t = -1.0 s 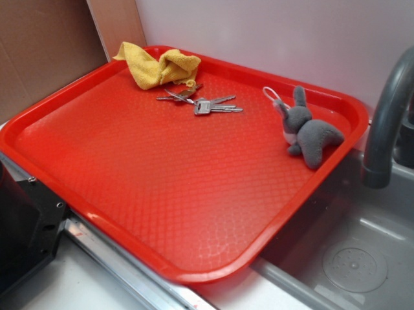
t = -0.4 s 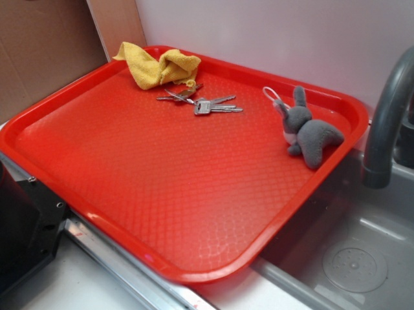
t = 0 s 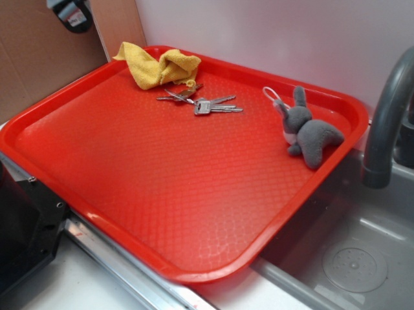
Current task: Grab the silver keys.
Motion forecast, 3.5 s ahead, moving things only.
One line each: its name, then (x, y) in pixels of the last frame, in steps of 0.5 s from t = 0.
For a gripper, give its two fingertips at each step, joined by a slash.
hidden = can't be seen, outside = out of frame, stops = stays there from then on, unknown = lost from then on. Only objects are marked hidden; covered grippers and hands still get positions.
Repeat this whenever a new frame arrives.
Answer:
bunch of silver keys: (199, 101) (199, 101) (199, 101) (199, 101) (199, 101) (198, 100) (150, 70) (102, 41)
robot's right gripper: outside/(91, 10) outside/(99, 16) (138, 38)/(142, 73) (164, 73)/(167, 108) (185, 90)/(186, 113) (187, 96)/(187, 105) (166, 75)/(167, 82) (91, 1)/(92, 3)

